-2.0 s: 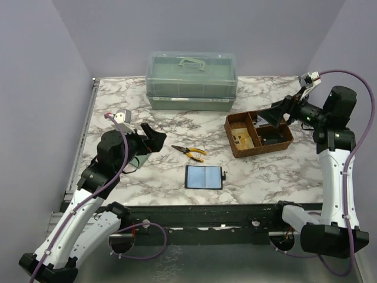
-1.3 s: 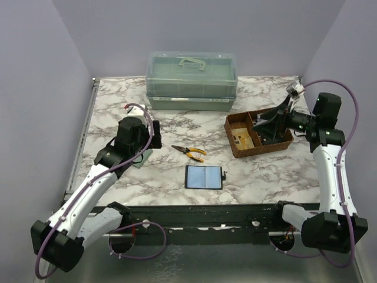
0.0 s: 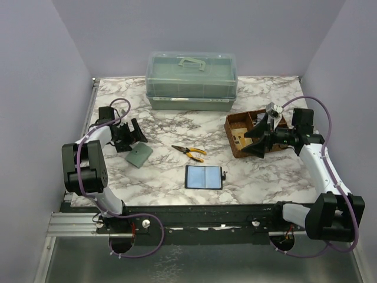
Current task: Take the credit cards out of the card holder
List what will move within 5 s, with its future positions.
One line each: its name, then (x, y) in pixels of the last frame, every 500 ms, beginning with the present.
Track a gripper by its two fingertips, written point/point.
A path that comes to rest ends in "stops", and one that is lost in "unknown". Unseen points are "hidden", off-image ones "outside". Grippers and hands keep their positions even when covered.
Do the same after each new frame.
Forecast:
green card holder: (139, 155) (147, 159) (152, 170) (152, 170) (152, 170) (152, 170) (155, 166) (163, 155) (177, 141) (208, 123) (215, 123)
robot's left gripper: (133, 148)/(147, 140) (143, 150)/(158, 143) (151, 158)/(159, 154) (136, 152)/(149, 141) (132, 170)/(139, 159) (137, 174)/(139, 171) (139, 172)/(140, 170) (142, 164)/(148, 152) (156, 161)/(164, 153) (186, 185)/(199, 185) (215, 173)/(229, 174)
robot's right gripper: (242, 149)/(244, 135) (241, 150)/(242, 136) (231, 158)/(230, 144) (179, 174)/(183, 167) (163, 168)/(170, 168) (158, 167)/(164, 167) (161, 166)/(162, 166) (166, 154)/(166, 154) (186, 133)/(186, 133) (221, 116)/(221, 116) (226, 118)/(226, 118)

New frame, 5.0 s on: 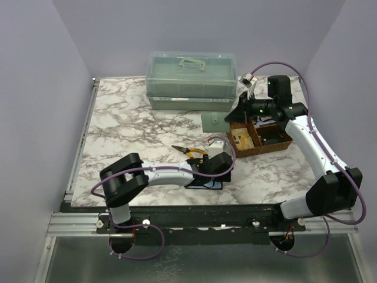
green card holder: (216, 123) (216, 123) (217, 125) (218, 134) (216, 169) (215, 170) (221, 158) (227, 144) (230, 142) (230, 138) (231, 137)
black card holder with blue sleeves: (204, 177) (192, 178) (160, 177) (137, 175) stops
robot's left gripper: (217, 173)/(229, 174) (221, 173)/(221, 173) (159, 157)/(159, 157) (147, 140)/(161, 134) (196, 166)/(206, 176) (208, 169)/(214, 174) (210, 170)/(211, 170) (223, 148)/(224, 149) (227, 145)/(227, 146) (211, 140)/(221, 140) (216, 136)/(232, 136)
robot's right gripper: (226, 118)/(226, 118) (227, 118)/(227, 118) (228, 117)/(228, 117) (228, 128)/(228, 128) (221, 160)/(221, 160) (219, 161)/(219, 160) (224, 156)/(222, 142) (234, 145)/(233, 136) (236, 143)/(234, 141) (235, 139)/(235, 138) (234, 136)/(234, 136)

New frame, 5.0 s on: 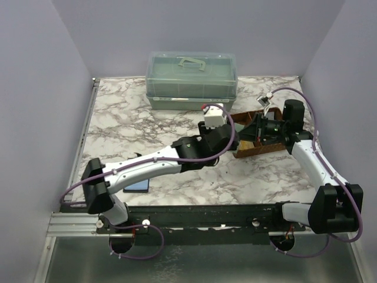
green card holder: (231, 137) hidden hidden (230, 140) (228, 143) (227, 145) (226, 147) (226, 149) (226, 152) (214, 154) (207, 174)
robot's left gripper: (216, 136)/(232, 135) (217, 135)/(227, 136) (221, 133)/(221, 133) (195, 133)/(201, 133) (194, 146)/(206, 150) (207, 139)/(220, 142) (208, 143)/(215, 145) (206, 147)/(213, 150) (212, 153)/(213, 153) (212, 155)/(212, 155) (210, 168)/(210, 168)
robot's right gripper: (234, 136)/(234, 136) (234, 136)/(234, 135) (234, 135)/(234, 135) (233, 139)/(233, 138) (231, 144)/(231, 143) (230, 147)/(230, 146) (230, 147)/(230, 146) (230, 149)/(230, 147) (230, 150)/(229, 149) (228, 151)/(228, 143) (223, 164)/(222, 153)

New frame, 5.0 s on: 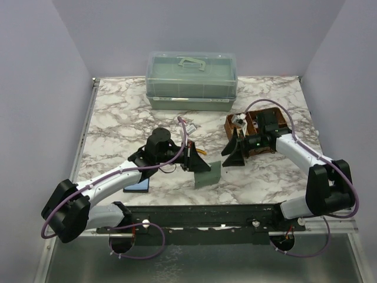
green card holder: (207, 175) (217, 165) (226, 158) (226, 166) (224, 168) (223, 169) (221, 171) (219, 172) (217, 174) (216, 175) (214, 176)
robot's left gripper: (210, 168)/(210, 168) (216, 164)/(216, 164) (228, 153)/(228, 153) (208, 184)/(208, 184) (189, 191)/(194, 189) (179, 174)/(186, 171) (218, 182)/(227, 183) (208, 183)/(220, 186) (192, 183)/(205, 183) (185, 180)/(196, 178) (188, 179)/(194, 179)
robot's right gripper: (223, 164)/(221, 154) (221, 170)/(219, 155) (234, 159)/(235, 141) (234, 164)/(234, 148) (224, 175)/(225, 164) (217, 174)/(219, 170) (216, 172)/(219, 169) (211, 171)/(213, 169) (202, 174)/(203, 172) (198, 180)/(199, 178) (197, 185)/(199, 183)

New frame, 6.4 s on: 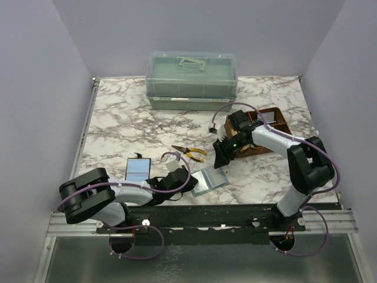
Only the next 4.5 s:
green card holder: (209, 180) (209, 180) (209, 180) (209, 180) (209, 180) (208, 181) (206, 183) stops
robot's right gripper: (215, 167)/(217, 164) (216, 173)/(219, 170) (216, 173)/(218, 170) (217, 171)/(219, 168) (216, 173)/(218, 171) (214, 174)/(215, 173) (210, 175)/(210, 175) (207, 180)/(208, 179) (208, 179)/(210, 177) (209, 177)/(211, 175)

